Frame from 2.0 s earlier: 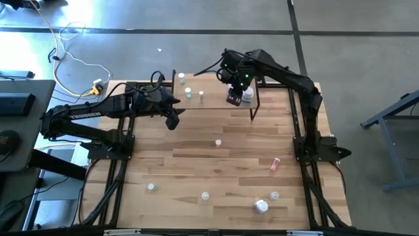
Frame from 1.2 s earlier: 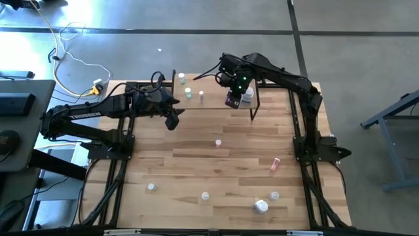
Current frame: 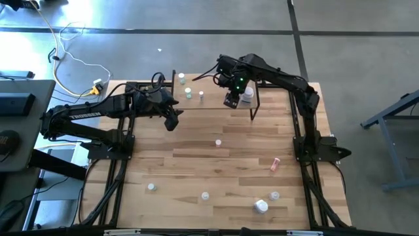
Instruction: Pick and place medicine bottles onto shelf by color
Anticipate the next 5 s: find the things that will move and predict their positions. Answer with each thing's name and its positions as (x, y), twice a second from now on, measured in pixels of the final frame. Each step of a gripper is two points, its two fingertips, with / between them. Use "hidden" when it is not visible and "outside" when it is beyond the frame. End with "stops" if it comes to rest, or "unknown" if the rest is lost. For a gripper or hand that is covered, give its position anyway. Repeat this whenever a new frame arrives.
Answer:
robot's left gripper: (179, 103)/(183, 111) (179, 103)/(183, 111) (181, 112)/(184, 119) (171, 137)/(173, 145) (159, 161)/(160, 170) (153, 176)/(154, 185) (151, 180)/(153, 189) (151, 181)/(153, 190) (151, 181)/(153, 189) stops
robot's right gripper: (230, 102)/(233, 95) (228, 98)/(231, 91) (226, 90)/(229, 83) (226, 90)/(230, 83) (222, 92)/(227, 85) (220, 99)/(225, 93) (219, 104)/(224, 97) stops

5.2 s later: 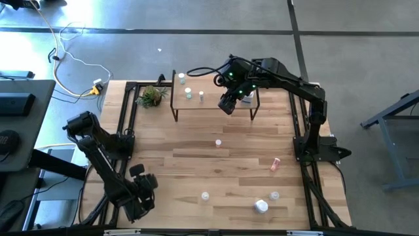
small green bottle with white cap: hidden hidden (172, 139) (173, 119) (171, 88) (180, 81) (183, 89) (184, 94) (184, 96) stops
robot's left gripper: (152, 183)/(153, 187) (161, 170)/(162, 175) (170, 141)/(171, 145) (173, 116)/(174, 120) (169, 86)/(172, 89) (175, 84)/(178, 87) (177, 89)/(180, 92) (177, 95)/(179, 98) (177, 99)/(180, 102) stops
robot's right gripper: (220, 105)/(225, 98) (220, 105)/(225, 98) (222, 99)/(227, 92) (221, 99)/(225, 91) (223, 93)/(227, 85) (227, 86)/(231, 78) stops

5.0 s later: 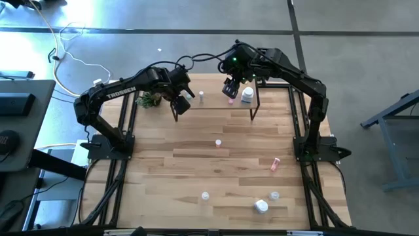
robot's left gripper: (176, 96)/(181, 102) (176, 96)/(180, 102) (174, 94)/(179, 100) (173, 96)/(177, 102) (174, 109)/(176, 117) (174, 125)/(174, 133) (173, 129)/(172, 137) (172, 132)/(172, 141) stops
robot's right gripper: (225, 83)/(229, 75) (225, 83)/(229, 75) (225, 83)/(229, 75) (226, 90)/(232, 83) (231, 106)/(237, 99) (239, 135)/(244, 127) (251, 160)/(256, 153) (268, 170)/(275, 164) (271, 161)/(280, 160) (274, 159)/(282, 161) (275, 159)/(281, 161)

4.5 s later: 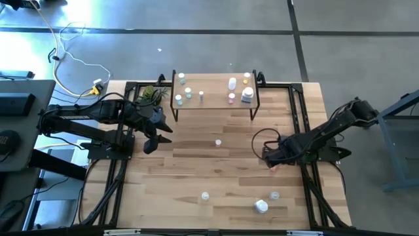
small red bottle with white cap: (275, 165) (275, 165) (274, 165) (273, 164) hidden (245, 133) (232, 117) (220, 105) (217, 102) (213, 98) (211, 98)
robot's right gripper: (274, 159)/(282, 161) (275, 159)/(281, 161) (273, 160)/(279, 162) (272, 161)/(276, 162) (256, 150)/(260, 151) (241, 130)/(244, 129) (226, 115)/(230, 113) (214, 104)/(218, 102) (209, 99)/(214, 98) (210, 95)/(215, 94) (208, 94)/(212, 93)

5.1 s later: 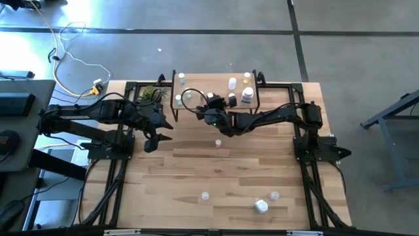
robot's right gripper: (207, 96)/(211, 94) (207, 96)/(211, 95) (206, 97)/(212, 95) (205, 97)/(212, 94) (206, 93)/(213, 91) (205, 93)/(213, 90) (205, 123)/(211, 117) (204, 153)/(208, 143) (208, 180)/(207, 169) (206, 195)/(202, 184) (206, 204)/(201, 194)

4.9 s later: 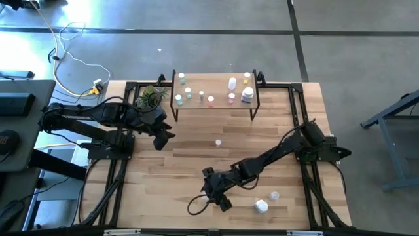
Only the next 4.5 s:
white medicine bottle: (205, 196) hidden hidden hidden (198, 175) (193, 159) (188, 138) (185, 107) (189, 77) (197, 64)
robot's left gripper: (172, 129)/(175, 135) (172, 129)/(175, 135) (172, 129)/(175, 135) (172, 129)/(175, 135) (172, 125)/(175, 133) (170, 113)/(173, 121) (164, 103)/(168, 111) (161, 102)/(165, 110) (162, 101)/(166, 109) (164, 87)/(169, 95)
robot's right gripper: (206, 203)/(201, 193) (207, 204)/(202, 194) (206, 202)/(203, 195) (203, 198)/(202, 192) (196, 179)/(197, 174) (188, 160)/(191, 156) (185, 141)/(189, 137) (183, 106)/(187, 101) (188, 76)/(191, 70) (195, 59)/(198, 54)

